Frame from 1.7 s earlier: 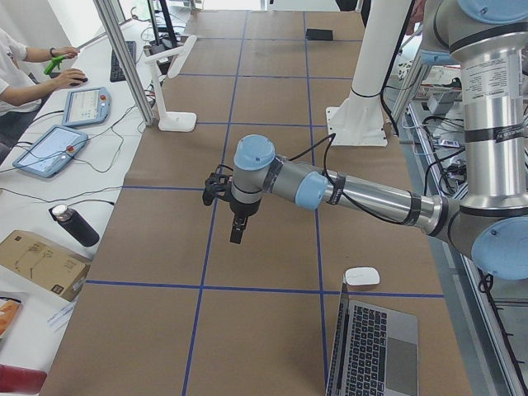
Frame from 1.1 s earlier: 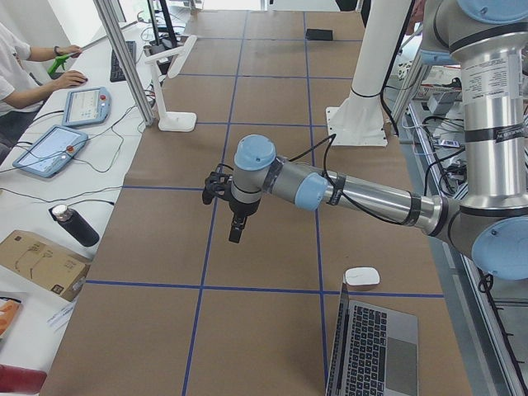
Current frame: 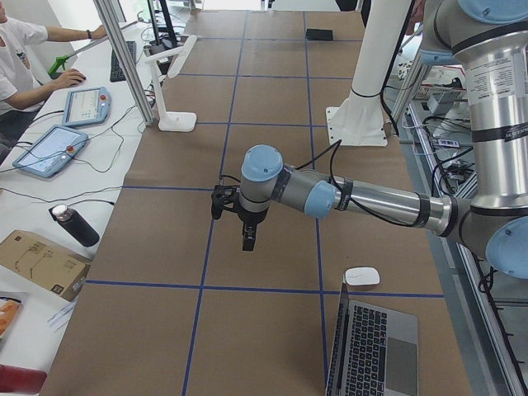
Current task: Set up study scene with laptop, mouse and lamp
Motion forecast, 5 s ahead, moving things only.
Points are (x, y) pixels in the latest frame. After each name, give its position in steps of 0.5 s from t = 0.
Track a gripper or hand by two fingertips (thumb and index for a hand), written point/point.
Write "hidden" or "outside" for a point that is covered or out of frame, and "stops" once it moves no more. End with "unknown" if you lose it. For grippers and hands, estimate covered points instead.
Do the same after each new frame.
robot's left gripper: (245, 247)/(248, 220) (274, 270)/(269, 242) (303, 296)/(287, 267) (327, 318)/(305, 290) (348, 333)/(320, 307) (350, 337)/(320, 313) (344, 338)/(314, 316) (346, 336)/(316, 316) (350, 337)/(320, 318) (351, 338)/(323, 323) (344, 338)/(328, 329)

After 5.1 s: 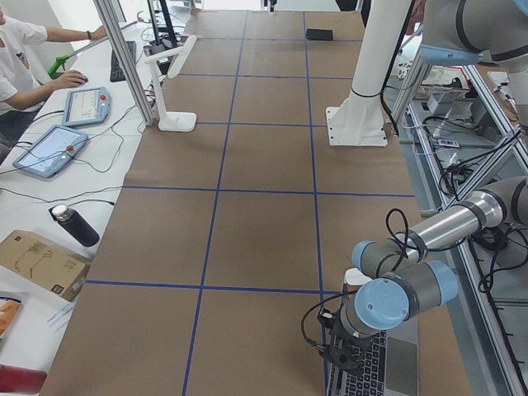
grey open laptop: (371, 349) (359, 353) (328, 332) (296, 308) (264, 273) (236, 177) (238, 148) (240, 122) (241, 119) stops
hand on the right: (102, 37)/(111, 31) (102, 37)/(111, 31) (102, 37)/(111, 31) (102, 37)/(111, 31) (102, 37)/(111, 31) (102, 37)/(111, 31) (102, 37)/(110, 30) (103, 37)/(109, 29) (106, 42)/(112, 36) (109, 48)/(116, 43) (111, 52)/(118, 48)
robot's left gripper: (341, 336)/(330, 330) (331, 327)/(329, 326) (325, 304)/(323, 303) (298, 273)/(297, 272) (243, 213)/(242, 212) (223, 139)/(222, 139) (227, 94)/(226, 94) (223, 72)/(222, 71) (229, 70)/(228, 70) (226, 76)/(225, 76) (221, 82)/(220, 82)

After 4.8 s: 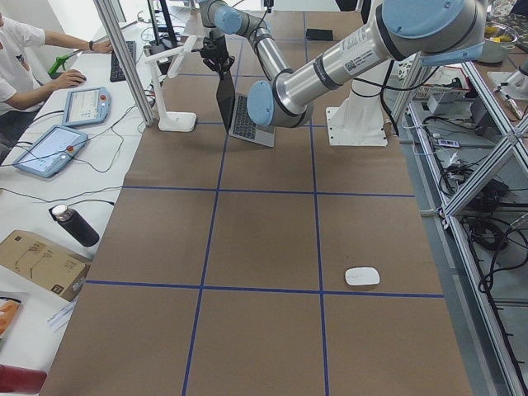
robot's left gripper: (223, 81)/(222, 81) (220, 84)/(219, 84) (220, 87)/(218, 87) (218, 89)/(217, 89) (223, 91)/(210, 90) (235, 91)/(221, 89) (251, 101)/(236, 96) (242, 134)/(231, 123) (236, 177)/(233, 158) (251, 207)/(253, 185) (252, 202)/(255, 180)
robot's right gripper: (270, 13)/(266, 7) (270, 14)/(266, 7) (269, 14)/(266, 7) (269, 14)/(266, 8) (269, 14)/(266, 8) (269, 14)/(266, 8) (266, 13)/(263, 7) (263, 13)/(260, 6) (259, 15)/(259, 9) (263, 18)/(264, 12) (283, 21)/(280, 15)

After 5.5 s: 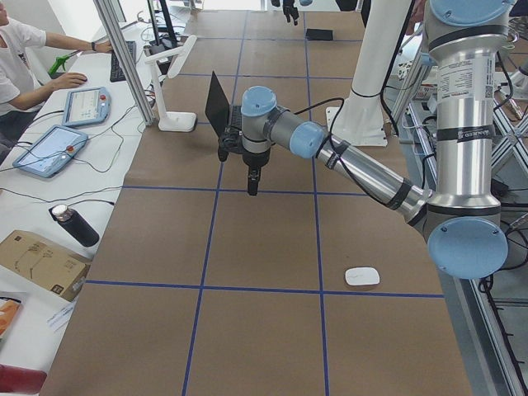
robot's left gripper: (253, 194)/(256, 171) (254, 189)/(257, 167) (255, 184)/(258, 162) (256, 180)/(259, 158) (257, 178)/(259, 155) stops
robot's right gripper: (298, 26)/(292, 23) (307, 25)/(299, 26) (306, 26)/(298, 28) (309, 26)/(301, 28) (312, 27)/(304, 30) (315, 28)/(307, 32) (316, 28)/(308, 32) (315, 29)/(307, 33) (316, 30)/(308, 34) (315, 30)/(307, 34) (309, 29)/(302, 33)

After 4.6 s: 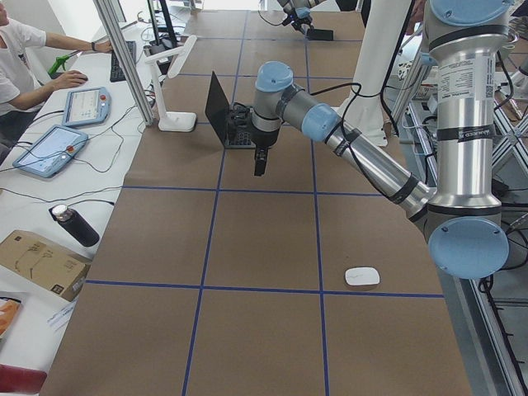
robot's left gripper: (257, 175)/(259, 153) (257, 176)/(259, 153) (258, 175)/(258, 152) (259, 172)/(258, 150) (259, 171)/(259, 148) (260, 170)/(259, 148) (260, 169)/(259, 146) (261, 166)/(260, 143) (262, 162)/(261, 140) (263, 160)/(262, 137) (264, 158)/(263, 134)

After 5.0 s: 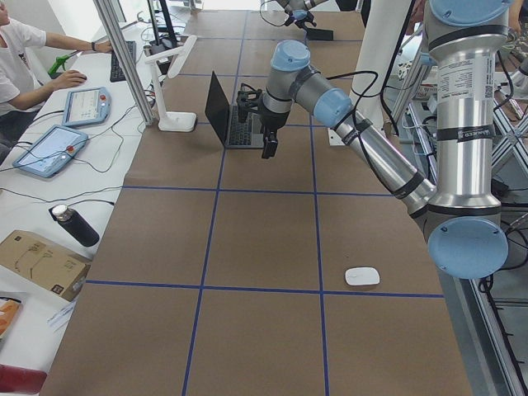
black mouse pad: (319, 35) (320, 34) (320, 34) (320, 34) (320, 34) (320, 34) (320, 34) (319, 34) (313, 34) (306, 34) (302, 34)
robot's right gripper: (317, 27)/(310, 31) (318, 27)/(311, 31) (319, 27)/(313, 31) (320, 28)/(313, 32) (318, 29)/(312, 32) (317, 29)/(311, 33) (317, 29)/(311, 33) (316, 31)/(314, 33) (314, 32)/(314, 32) (310, 28)/(310, 28) (299, 26)/(299, 26)

